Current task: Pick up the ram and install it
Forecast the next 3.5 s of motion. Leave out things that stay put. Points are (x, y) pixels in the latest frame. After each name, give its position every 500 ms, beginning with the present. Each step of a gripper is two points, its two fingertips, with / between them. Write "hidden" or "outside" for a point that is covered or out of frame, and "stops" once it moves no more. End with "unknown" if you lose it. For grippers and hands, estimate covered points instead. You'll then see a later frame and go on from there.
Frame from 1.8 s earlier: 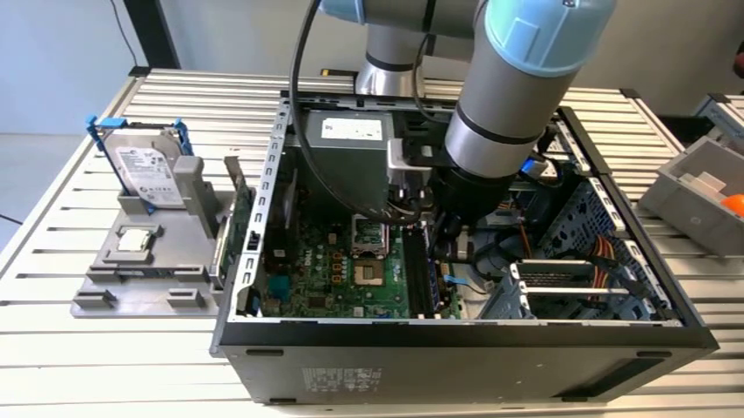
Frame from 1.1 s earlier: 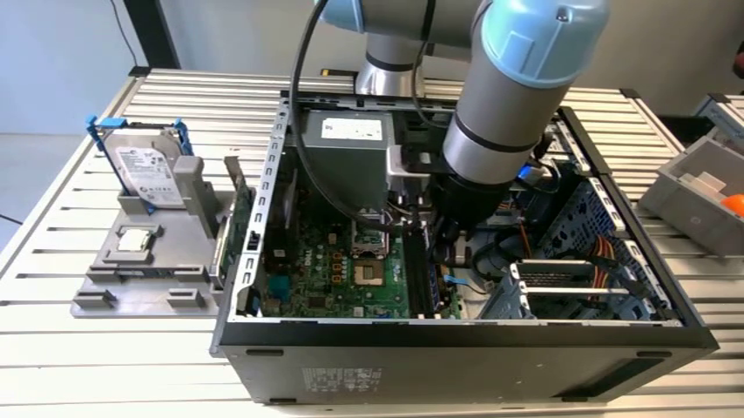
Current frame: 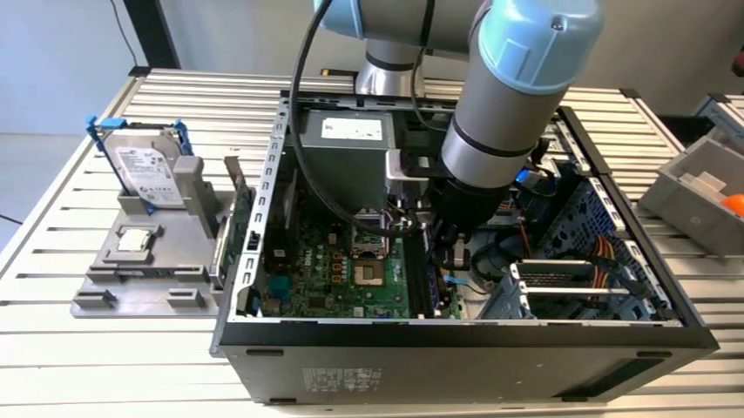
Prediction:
gripper: (433, 261)/(433, 261) (437, 250)/(437, 250) (438, 248)/(438, 248) (439, 247)/(439, 247) (440, 244)/(440, 244) (442, 238)/(442, 238) (444, 231)/(444, 231) (446, 226)/(446, 226)

